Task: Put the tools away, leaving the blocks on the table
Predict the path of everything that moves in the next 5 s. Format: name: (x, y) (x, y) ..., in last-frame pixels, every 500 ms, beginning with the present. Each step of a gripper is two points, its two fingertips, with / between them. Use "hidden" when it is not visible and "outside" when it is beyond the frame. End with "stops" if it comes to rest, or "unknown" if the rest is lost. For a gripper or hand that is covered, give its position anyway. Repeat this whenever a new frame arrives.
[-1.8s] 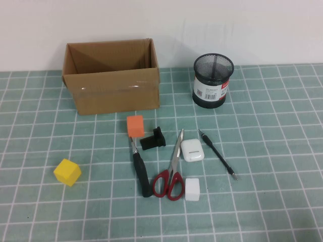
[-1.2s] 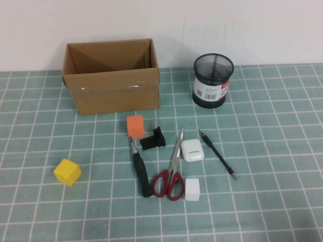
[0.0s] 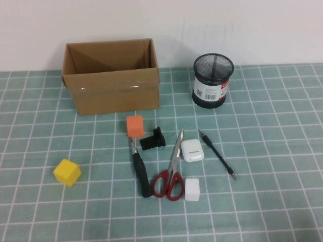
black-handled screwdriver: (141, 169) (141, 169) (141, 169) (141, 169) (141, 169) (141, 169) (141, 170) (139, 166) (190, 83) (202, 67) (215, 50)
robot's left gripper: outside outside (16, 215)/(16, 215) (85, 218)/(85, 217) (150, 182)/(150, 182) (133, 166)/(153, 168) (132, 167)/(149, 168) (136, 161)/(145, 163) (190, 81)/(199, 85) (230, 41)/(238, 44) (219, 34)/(227, 37)

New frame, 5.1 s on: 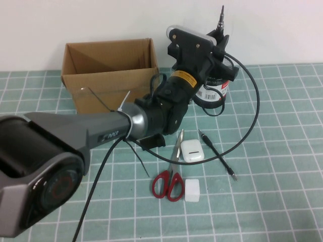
black-handled screwdriver: (218, 47) (208, 51) (207, 60) (206, 61) (205, 74) stops
red-handled scissors: (172, 171) (172, 171) (172, 171) (172, 171) (172, 171) (172, 171) (172, 171) (172, 171) (165, 170) (157, 169) hidden
white earbud case: (192, 150) (192, 150) (192, 150) (192, 150) (192, 150) (192, 150) (192, 150) (193, 150) (198, 153) (203, 157) (203, 157)
robot's left gripper: (218, 35)/(227, 38) (209, 41)/(218, 43) (207, 52)/(215, 54) (204, 45)/(218, 48) (233, 62)/(244, 65) (192, 148)/(196, 151) (167, 157)/(184, 166) (169, 157)/(185, 166) (171, 161)/(176, 164) (165, 158)/(169, 161) (115, 68)/(116, 73)

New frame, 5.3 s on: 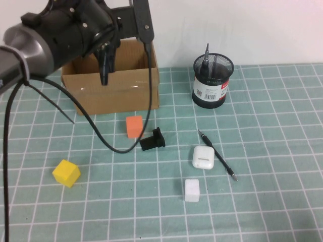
robot's left gripper: (107, 30)/(107, 34) (108, 44)/(109, 48) (109, 35)/(110, 48) (92, 24)/(93, 26) (47, 110)/(47, 110) (41, 132)/(41, 132) outside outside outside stops

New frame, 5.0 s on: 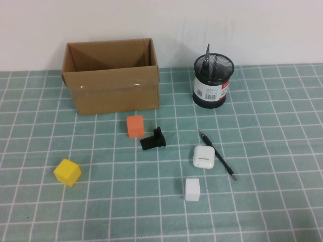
thin black precision screwdriver: (218, 155) (218, 155) (218, 155) (218, 155) (218, 155) (218, 155) (223, 130) (231, 90) (239, 49) (233, 45) (218, 64)
robot's right gripper: outside outside outside (267, 146)/(268, 146) (216, 129)/(221, 127) (204, 133)/(218, 128) (204, 139)/(214, 135) (208, 139)/(211, 138) (239, 53)/(242, 52) outside (220, 36)/(230, 35)

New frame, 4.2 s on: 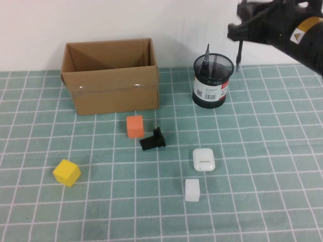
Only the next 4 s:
thin black precision screwdriver: (242, 33) (227, 52) (212, 72) (206, 80) stops
robot's right gripper: outside (228, 18)/(230, 18) (219, 36)/(236, 34) (290, 23)/(297, 22) outside outside outside outside outside

